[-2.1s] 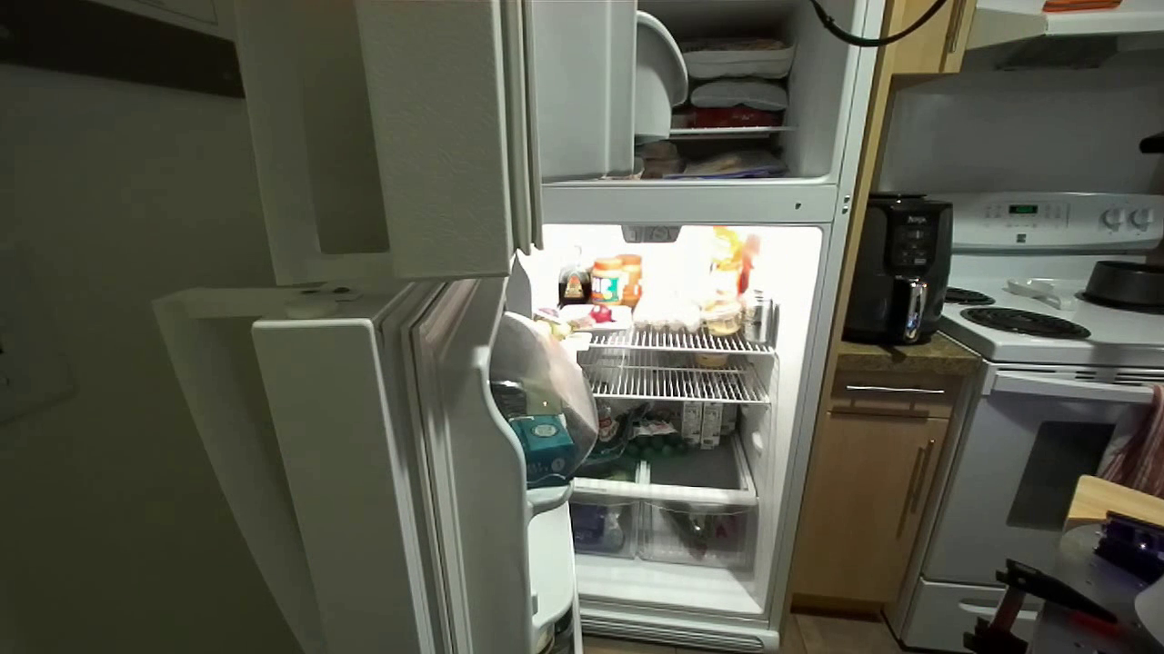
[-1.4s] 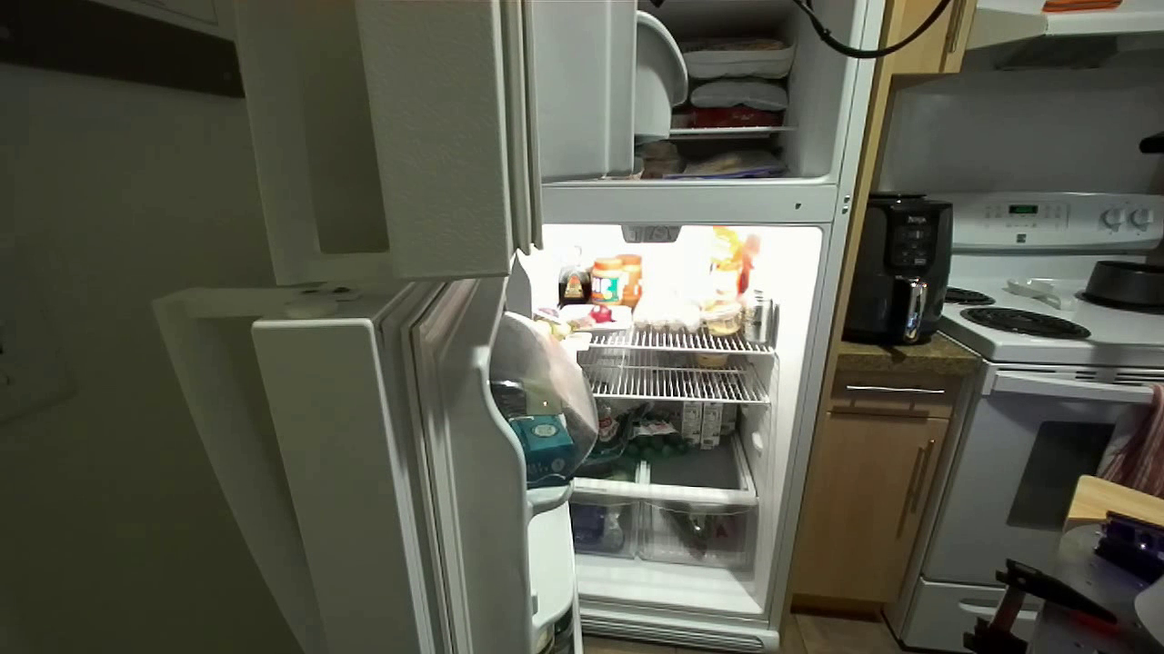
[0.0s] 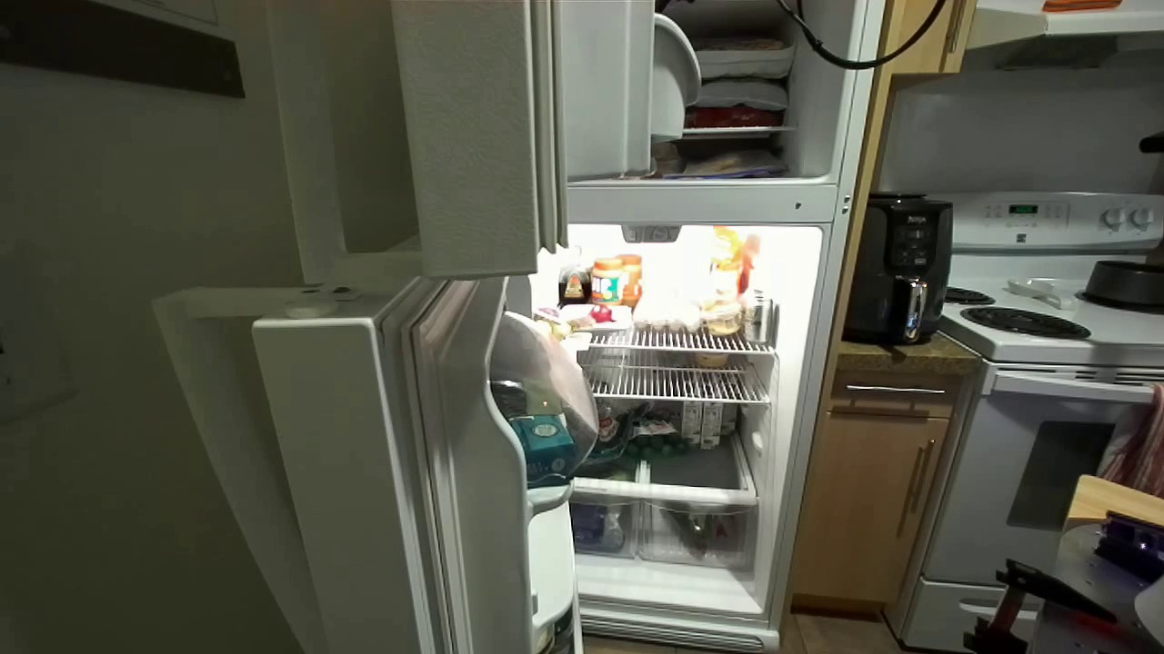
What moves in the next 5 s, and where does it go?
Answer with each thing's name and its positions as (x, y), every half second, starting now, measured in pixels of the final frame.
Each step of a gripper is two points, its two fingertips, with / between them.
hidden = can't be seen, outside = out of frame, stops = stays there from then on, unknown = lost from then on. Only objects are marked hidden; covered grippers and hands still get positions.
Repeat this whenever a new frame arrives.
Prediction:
white freezer door: (482, 118) (580, 114) (652, 109) (675, 105) stops
gripper: (647, 19)/outside (677, 25)/outside (710, 29)/outside outside outside outside outside outside outside outside outside

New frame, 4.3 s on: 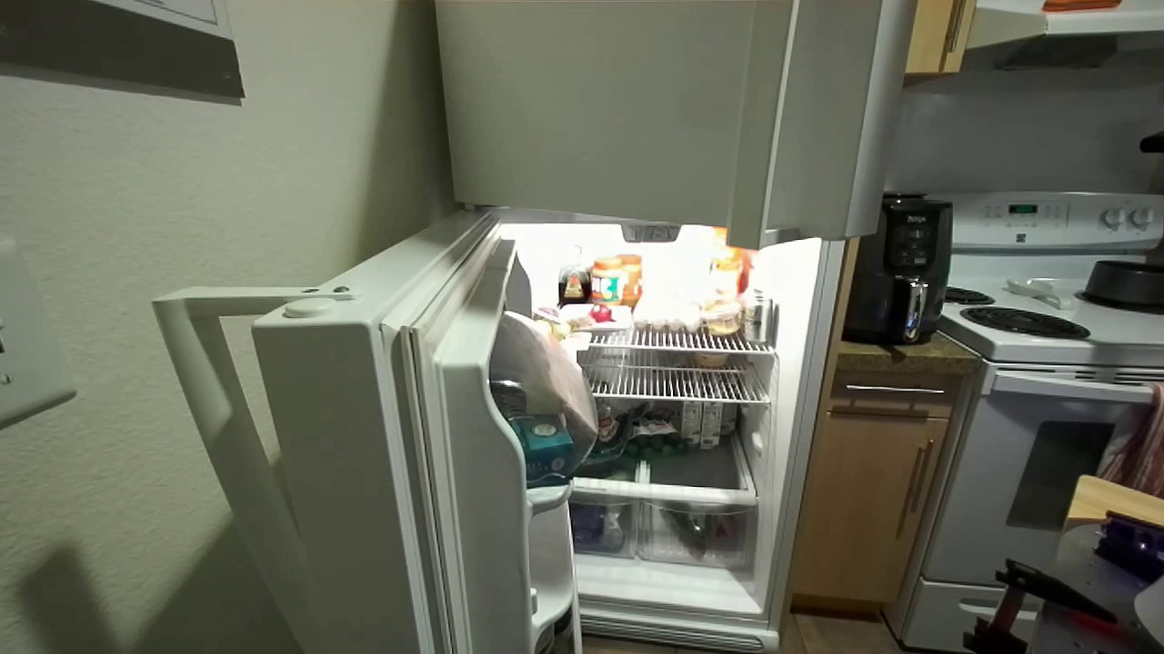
gripper: outside outside outside outside outside outside outside outside (890, 3)/outside (872, 6)/outside outside

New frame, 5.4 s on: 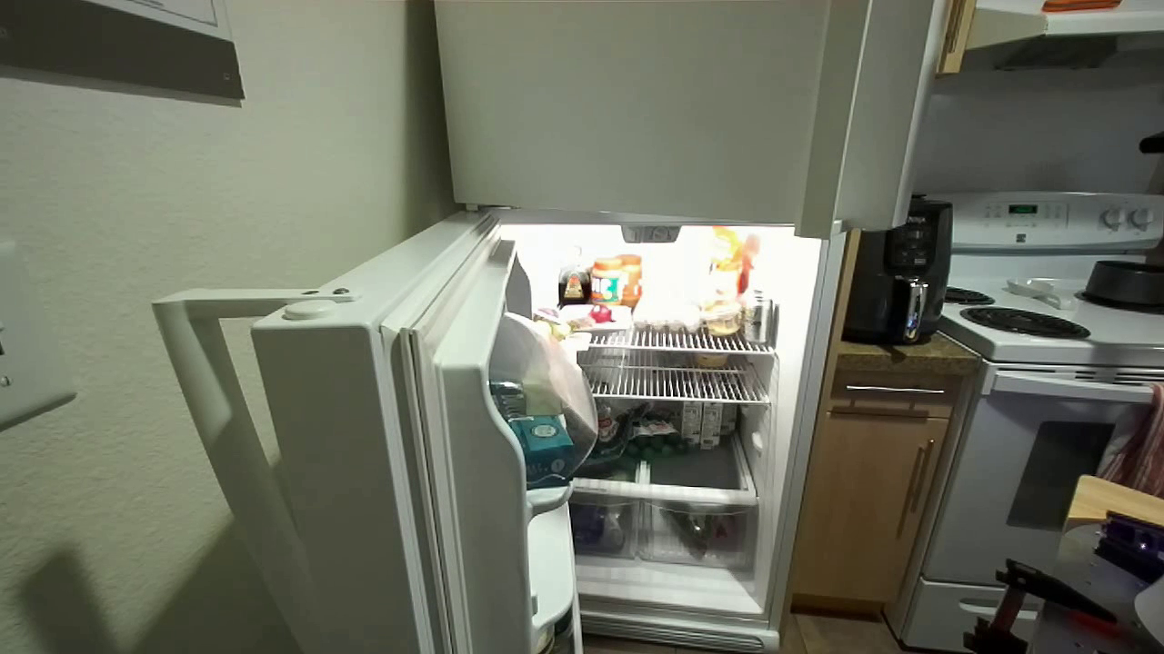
gripper: outside outside outside outside outside outside outside outside outside (995, 14)/(950, 4) (1039, 25)/(994, 18)

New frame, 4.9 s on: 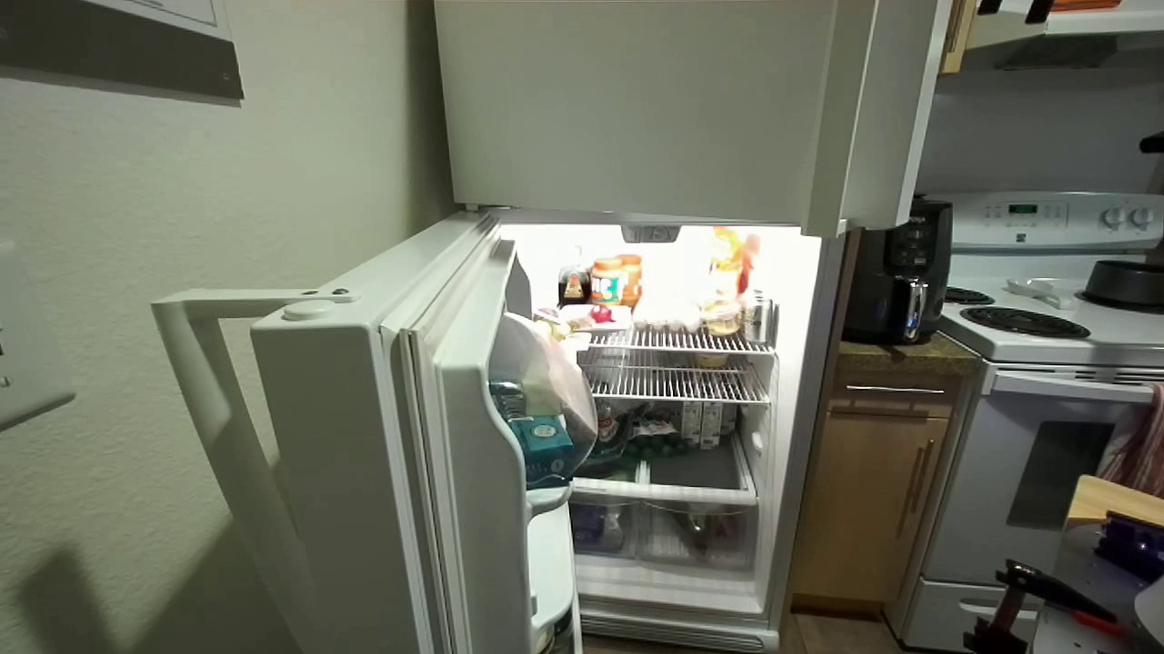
gripper: (1035, 22)/(989, 16) (1069, 48)/(1027, 41) (1114, 68)/(1083, 59) (1145, 87)/(1134, 76) (1134, 102)/(1151, 85) (1118, 96)/outside (1124, 79)/outside (1144, 55)/outside (1133, 35)/outside (1115, 7)/outside (1048, 24)/outside

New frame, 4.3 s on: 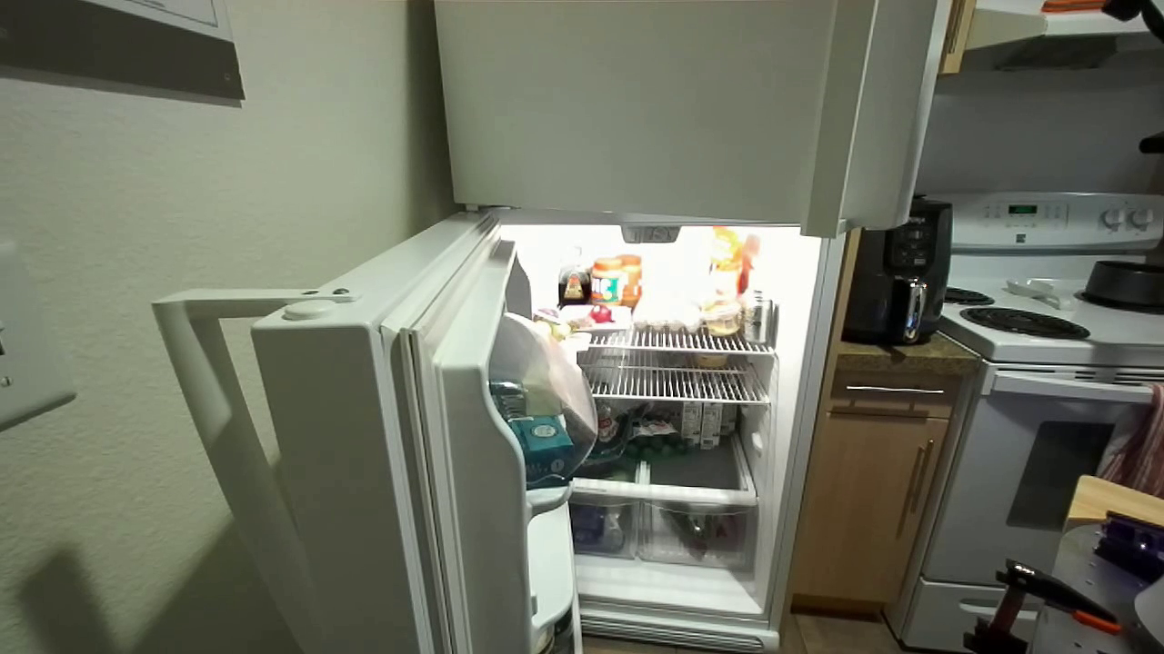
white freezer door: (689, 104) (689, 104) (689, 104) (689, 104) (689, 104) (689, 103) (687, 101) (683, 99) (678, 96) (666, 94) (666, 94)
gripper: (1127, 14)/outside (1067, 15)/outside (1014, 38)/outside (954, 70)/(1051, 20) (917, 64)/(993, 14) (915, 57)/(988, 3) (910, 58)/(959, 1) (905, 74)/(905, 29) (865, 86)/(830, 69) (859, 86)/(817, 79) (863, 66)/(818, 61)

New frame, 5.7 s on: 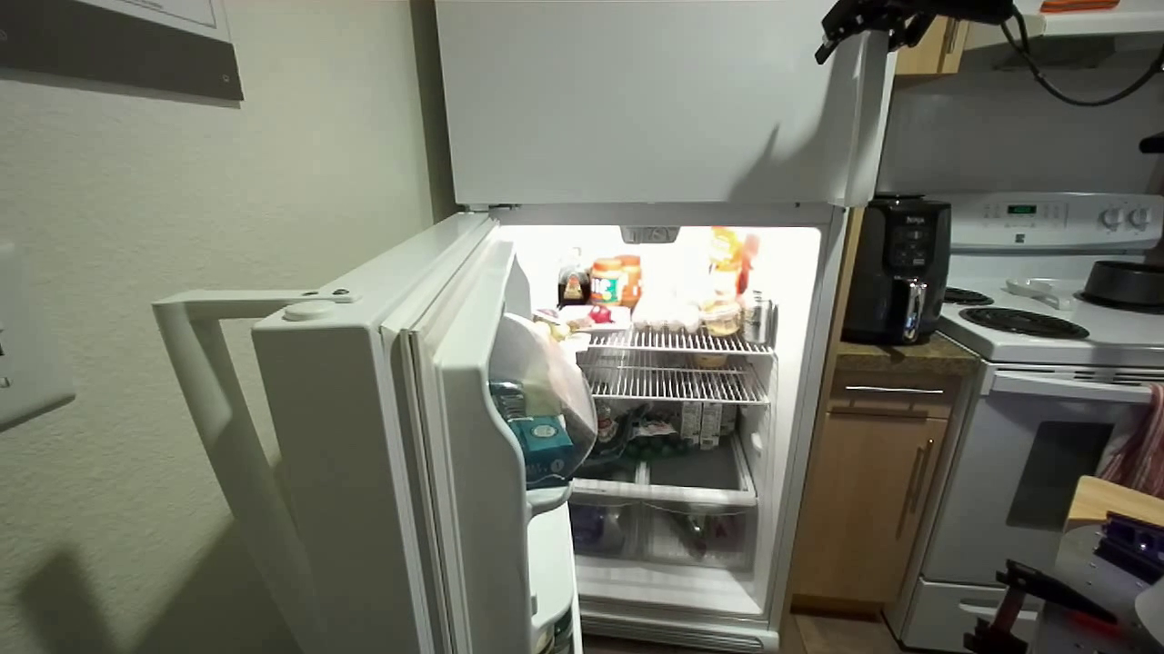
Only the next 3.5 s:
gripper: (864, 65)/(819, 60) (908, 19)/(861, 9) (964, 0)/outside (1014, 14)/outside (1014, 60)/(1010, 46) (1030, 103)/(1038, 94) (1049, 108)/(1065, 97) (1049, 108)/(1065, 97)

